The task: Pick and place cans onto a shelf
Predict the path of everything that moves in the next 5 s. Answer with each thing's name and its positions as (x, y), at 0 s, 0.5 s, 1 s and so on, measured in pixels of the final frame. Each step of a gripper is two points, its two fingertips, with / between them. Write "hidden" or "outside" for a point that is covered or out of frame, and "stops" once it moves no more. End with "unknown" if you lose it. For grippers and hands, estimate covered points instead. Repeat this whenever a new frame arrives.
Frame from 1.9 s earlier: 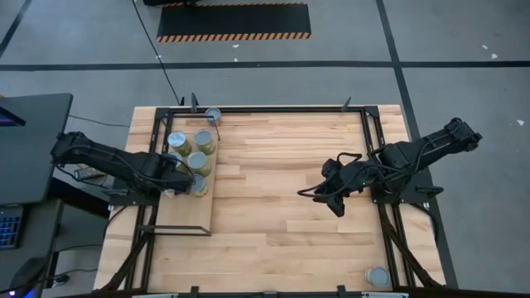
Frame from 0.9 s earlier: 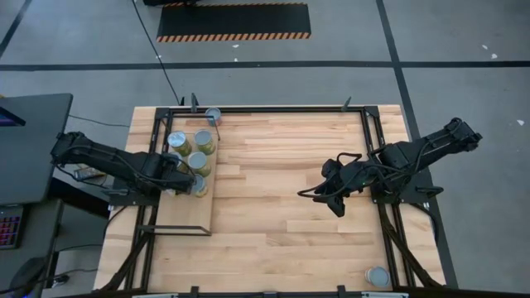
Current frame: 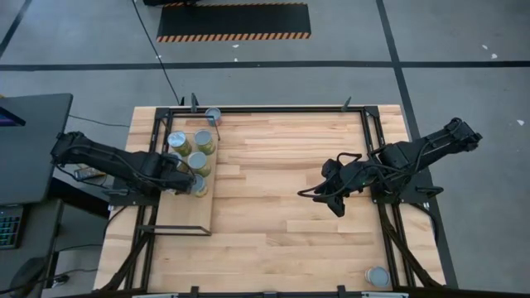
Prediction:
robot's left gripper: (162, 182)/(181, 187) (160, 181)/(179, 186) (179, 180)/(196, 185) (176, 180)/(194, 185) (173, 180)/(192, 180) (173, 181)/(193, 180) (172, 187)/(192, 184) (177, 181)/(196, 179) (177, 178)/(196, 174) (176, 183)/(194, 179) (172, 182)/(190, 179)

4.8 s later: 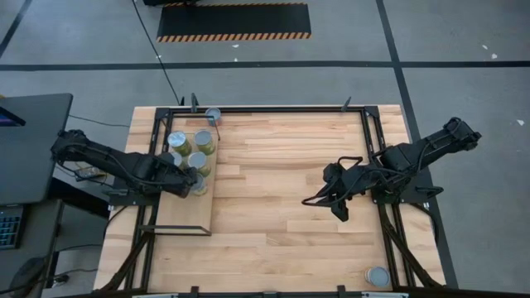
robot's left gripper: (172, 184)/(191, 180) (174, 182)/(192, 179) (173, 181)/(192, 179) (171, 181)/(190, 179) (175, 181)/(193, 179) (176, 182)/(190, 181) (176, 179)/(176, 179) (175, 181)/(175, 181) stops

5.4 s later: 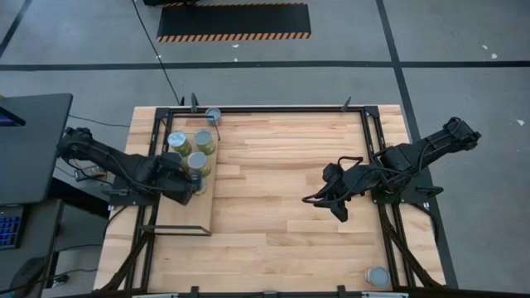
robot's left gripper: (182, 180)/(187, 180) (197, 182)/(200, 183) (198, 178)/(198, 178) (197, 183)/(197, 183) (199, 186)/(199, 186) (195, 176)/(198, 177) (217, 139)/(229, 143) (213, 93)/(227, 93) (207, 99)/(224, 100) (206, 110)/(224, 112) (206, 111)/(224, 112)
robot's right gripper: (315, 206)/(315, 198) (315, 205)/(315, 198) (312, 201)/(313, 193) (312, 201)/(313, 194) (312, 201)/(313, 194) (309, 195)/(310, 187) (307, 171)/(309, 163) (298, 142)/(304, 126) (292, 134)/(302, 120) (286, 126)/(298, 115) (285, 126)/(296, 115)

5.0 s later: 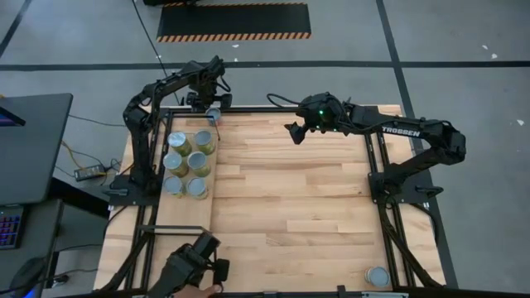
red and blue can: (214, 117) (214, 117) (214, 117) (233, 112) (238, 156) (215, 196) hidden hidden hidden (165, 207) (167, 210)
robot's left gripper: (206, 111)/(224, 112) (206, 113)/(224, 115) (207, 119)/(223, 120) (225, 110)/(236, 116) (243, 137)/(242, 154) (212, 192)/(200, 209) (188, 200)/(199, 212) (164, 204)/(182, 205) (155, 205)/(172, 204) (159, 210)/(176, 210) (159, 213)/(175, 214)
robot's right gripper: (285, 126)/(296, 115) (285, 126)/(296, 115) (285, 126)/(296, 115) (290, 130)/(300, 117) (299, 132)/(305, 117) (295, 149)/(300, 133) (285, 161)/(293, 149) (284, 176)/(286, 161) (289, 186)/(287, 171) stops

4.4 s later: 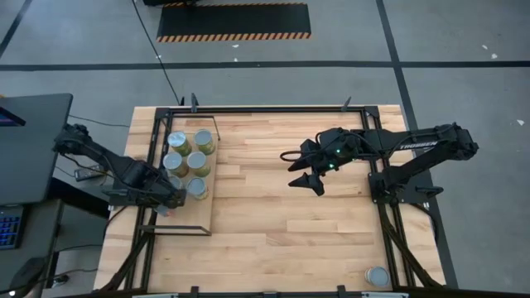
robot's left gripper: (156, 207)/(173, 208) (159, 213)/(175, 214) (159, 213)/(176, 215) (157, 214)/(176, 216) (157, 213)/(176, 215) (167, 194)/(184, 195) (211, 178)/(221, 191) (222, 174)/(232, 190) (223, 177)/(231, 194) stops
robot's right gripper: (289, 185)/(289, 172) (289, 184)/(289, 171) (289, 184)/(289, 171) (289, 184)/(289, 171) (289, 184)/(289, 171) (299, 204)/(296, 187) (344, 247)/(334, 226) (378, 289)/(378, 264) (382, 292)/(386, 268) (382, 288)/(387, 266) (361, 273)/(363, 259)

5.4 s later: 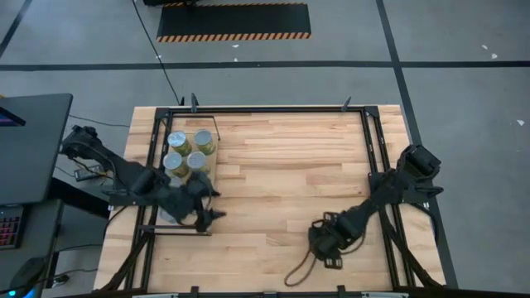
orange and teal can: hidden (293, 222) (281, 218) (278, 216) hidden hidden hidden (309, 199) (304, 193) (298, 186) (295, 184)
robot's left gripper: (221, 193)/(227, 212) (235, 219)/(236, 241) (245, 210)/(244, 232) (282, 203)/(276, 223) (289, 208)/(280, 226) (285, 210)/(275, 226) (287, 210)/(281, 224) (311, 196)/(314, 212) (306, 182)/(312, 197) (298, 175)/(307, 187) (297, 174)/(305, 187)
robot's right gripper: (329, 255)/(329, 241) (298, 229)/(296, 216) (287, 218)/(284, 204) (320, 194)/(322, 180) (328, 186)/(330, 172) (326, 188)/(329, 174) (327, 187)/(330, 173) (332, 184)/(335, 170) (330, 183)/(333, 169) stops

